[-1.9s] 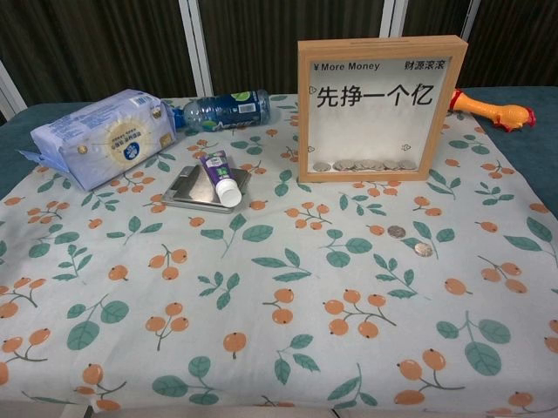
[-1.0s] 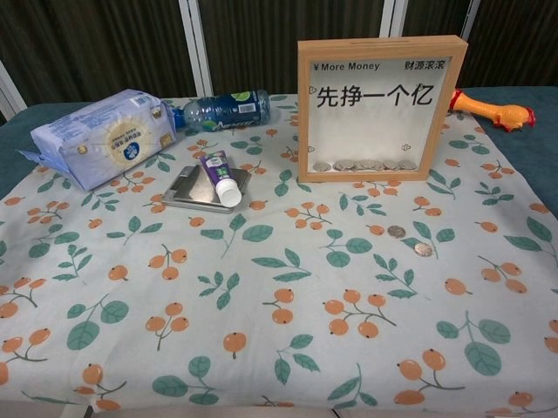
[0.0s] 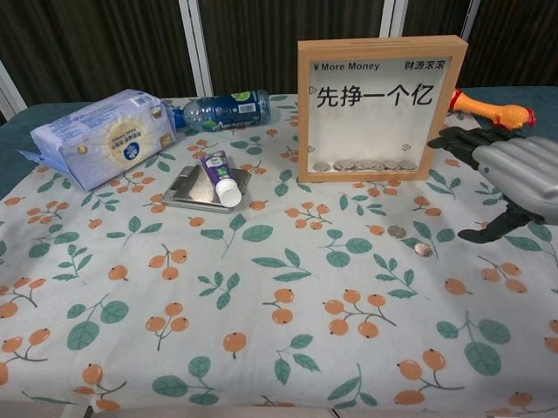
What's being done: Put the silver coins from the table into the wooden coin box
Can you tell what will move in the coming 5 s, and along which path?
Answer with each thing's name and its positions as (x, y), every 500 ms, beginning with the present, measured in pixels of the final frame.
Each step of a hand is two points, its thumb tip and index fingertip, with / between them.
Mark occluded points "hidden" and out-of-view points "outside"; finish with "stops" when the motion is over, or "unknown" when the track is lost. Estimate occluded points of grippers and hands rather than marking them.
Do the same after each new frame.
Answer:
right robot hand: (459, 234)/(428, 144) (422, 242)/(402, 194) (411, 245)/(402, 213) (404, 242)/(396, 218) (403, 240)/(396, 225) (402, 237)/(395, 229) (401, 235)/(397, 231) (401, 237)/(401, 231) (400, 240)/(401, 228) (402, 233)/(403, 227) (401, 226)/(404, 221)

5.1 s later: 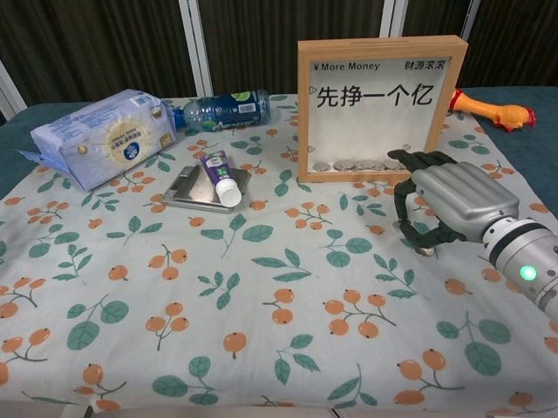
silver coin: (400, 224) hidden hidden (411, 24) (402, 32) (395, 137) (394, 164) stops
right robot hand: (401, 225)/(404, 219) outside outside (412, 20)/(410, 14) (402, 27)/(404, 22) (398, 37)/(389, 25) outside (542, 201)/(514, 106) (487, 243)/(451, 165) (454, 254)/(419, 183) (439, 265)/(410, 208)

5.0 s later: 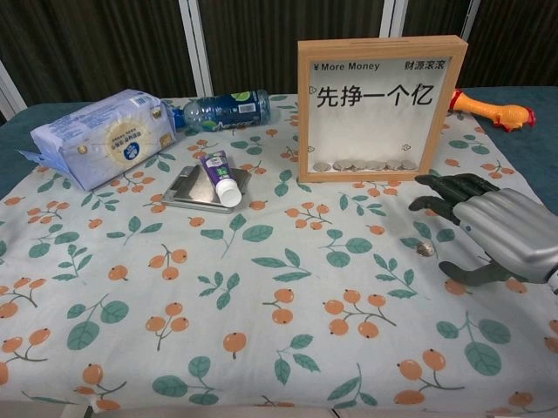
right robot hand: (439, 265)/(410, 208) (437, 263)/(424, 240) (435, 260)/(422, 243) (434, 256)/(420, 246) (429, 253)/(421, 246) (428, 254)/(425, 243) (426, 254)/(421, 239) (424, 252)/(424, 241) (424, 249)/(425, 243) (423, 243)/(425, 237) (425, 239)/(429, 234)

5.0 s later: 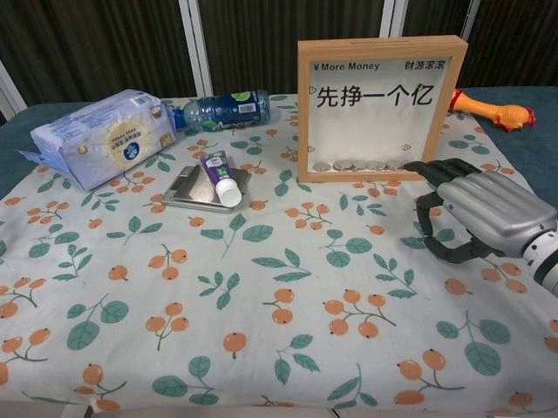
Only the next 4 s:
silver coin: (425, 239) (421, 183) hidden hidden (393, 18) (392, 30) (389, 36) (382, 138) (380, 164)
right robot hand: (425, 239)/(429, 234) (424, 184)/(427, 179) outside outside (392, 14)/(395, 8) (390, 26)/(393, 20) (387, 32)/(390, 26) (405, 36)/(393, 5) outside

